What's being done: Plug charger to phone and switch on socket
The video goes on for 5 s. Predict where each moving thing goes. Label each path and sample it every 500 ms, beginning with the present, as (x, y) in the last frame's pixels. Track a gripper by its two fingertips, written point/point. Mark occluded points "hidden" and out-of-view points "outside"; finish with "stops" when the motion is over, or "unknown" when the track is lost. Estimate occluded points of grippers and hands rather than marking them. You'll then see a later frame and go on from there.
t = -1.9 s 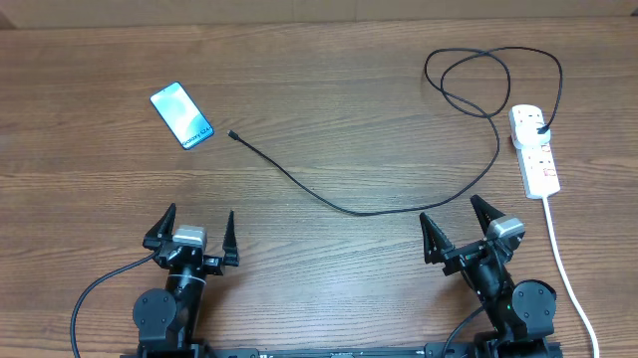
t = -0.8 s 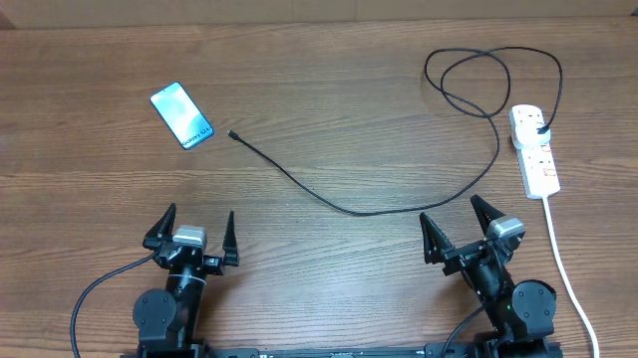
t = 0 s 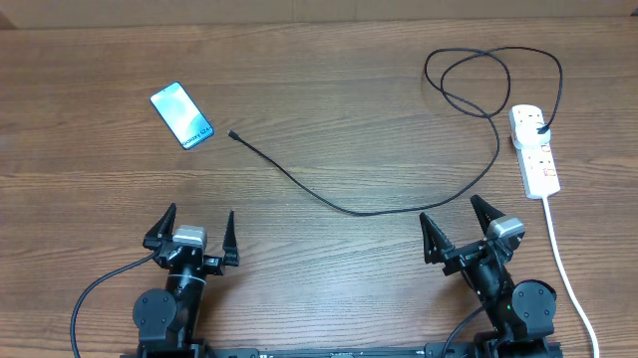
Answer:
robot's left gripper: (176, 206)/(231, 213) (163, 199)/(219, 200) (153, 145)/(209, 140) (173, 116)/(220, 106) (156, 91)/(201, 73) (154, 112)/(193, 91) (165, 123)/(202, 103) (168, 130)/(204, 109) (171, 130)/(202, 111) stops

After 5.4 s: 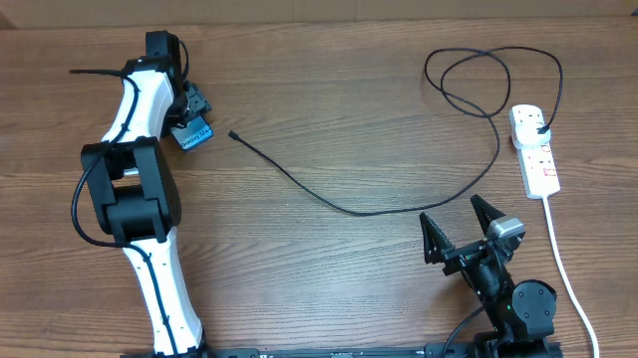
blue-screen smartphone: (182, 116) (192, 120) (274, 87) (309, 114) (344, 142) (329, 147) (314, 152) (301, 155) (295, 139) (304, 130) (312, 132)
robot's left gripper: (172, 131)/(198, 116) (183, 130)/(209, 114) (265, 91)/(296, 82) (317, 138)/(351, 135) (331, 151)/(364, 140) (309, 170)/(336, 151) (311, 171)/(336, 149) (309, 172)/(334, 149) (286, 152)/(314, 135) (304, 143)/(333, 127) (303, 144)/(330, 125)
robot's right gripper: (425, 214)/(471, 198) (425, 214)/(471, 198) (425, 214)/(471, 198) (425, 214)/(471, 198) (425, 214)/(471, 198) (425, 214)/(471, 198) (425, 214)/(471, 198) (425, 214)/(471, 198) (410, 229)/(437, 212) (407, 225)/(416, 225) (358, 186)/(382, 193)

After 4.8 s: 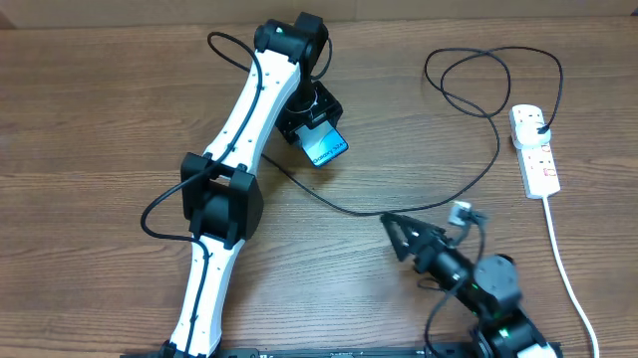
blue-screen smartphone: (313, 132) (310, 132) (305, 131) (302, 131) (299, 134) (296, 139) (313, 135) (319, 137) (321, 141) (314, 127) (306, 117)
robot's left gripper: (303, 143)/(331, 125) (300, 143)/(326, 123) (295, 141)/(318, 119) (296, 142)/(319, 119) (296, 142)/(319, 119) (298, 140)/(320, 117) (280, 143)/(318, 114) (231, 138)/(278, 116) (237, 173)/(278, 148) (274, 155)/(283, 120) (316, 134)/(310, 102)
robot's right gripper: (383, 213)/(400, 216) (328, 151)/(355, 161) (315, 139)/(335, 145) (314, 132)/(329, 138) (314, 133)/(322, 137) (314, 138)/(314, 138) (330, 133)/(330, 133) (345, 137)/(345, 137) (343, 140)/(343, 140) (344, 123)/(344, 123) (324, 124)/(324, 124)

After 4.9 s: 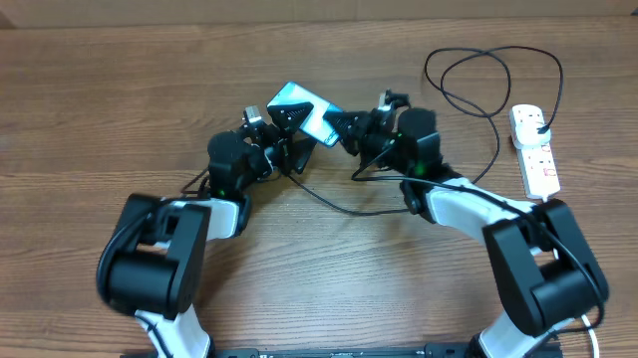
blue-screen smartphone: (306, 113) (305, 130) (306, 130) (308, 130) (306, 128) (310, 120) (322, 108) (318, 110) (314, 120) (311, 119) (306, 122)
robot's left gripper: (314, 138)/(311, 106) (318, 123)/(308, 91) (321, 123)/(315, 97) (320, 125)/(315, 103) (319, 125)/(312, 96) (315, 122)/(308, 94) (309, 119)/(301, 90) (308, 121)/(301, 92) (306, 119)/(298, 89) stops
robot's right gripper: (329, 118)/(329, 118) (323, 134)/(323, 134) (324, 132)/(324, 132) (327, 131)/(327, 131) (328, 130)/(328, 130) (327, 129)/(327, 129) (340, 116)/(340, 116) (333, 118)/(333, 118) (329, 126)/(329, 126) (327, 125)/(327, 125) (321, 128)/(321, 128)

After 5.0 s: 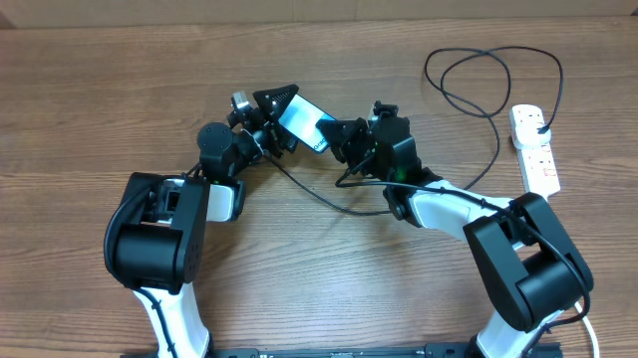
blue-screen smartphone: (306, 122) (303, 118) (299, 117) (297, 117) (261, 114) (189, 92) (176, 100) (172, 103) (171, 104) (172, 109) (175, 115)
robot's left gripper: (306, 115)/(298, 88) (305, 111)/(301, 98) (305, 110)/(304, 105) (305, 109)/(305, 108) (267, 107)/(267, 107) (197, 84)/(196, 83) (178, 91)/(178, 90) (176, 95)/(176, 95) (174, 98)/(174, 97) (173, 100)/(173, 99) (177, 107)/(176, 106)
robot's right gripper: (321, 128)/(321, 128) (319, 126)/(319, 126) (319, 125)/(319, 125) (313, 123)/(319, 144) (347, 116)/(374, 133) (279, 166)/(316, 143) (240, 144)/(271, 118) (240, 144)/(266, 121) (226, 151)/(246, 128) (231, 146)/(241, 135) (247, 139)/(247, 139)

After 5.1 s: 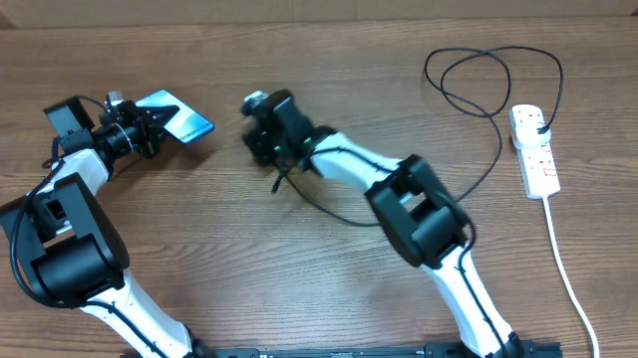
blue-screen smartphone: (175, 116) (209, 118) (262, 104) (320, 108) (320, 109) (315, 107) (303, 101) (289, 92) (288, 86) stops
black charger cable plug: (248, 138) (294, 144) (365, 164) (388, 174) (353, 167) (344, 155) (329, 141) (307, 139) (313, 125) stops
robot's left gripper: (178, 112)/(178, 111) (214, 112)/(214, 111) (269, 97)/(269, 97) (325, 101)/(325, 100) (326, 102)/(326, 102) (325, 102)/(325, 102) (298, 89)/(298, 89) (293, 85)/(293, 85) (293, 78)/(293, 78) stops
robot's right gripper: (255, 140)/(255, 140) (296, 145)/(296, 145) (371, 169)/(371, 169) (390, 178)/(390, 178) (357, 171)/(357, 171) (353, 161)/(353, 161) (328, 148)/(328, 148) (312, 140)/(312, 140) (319, 128)/(319, 128) stops

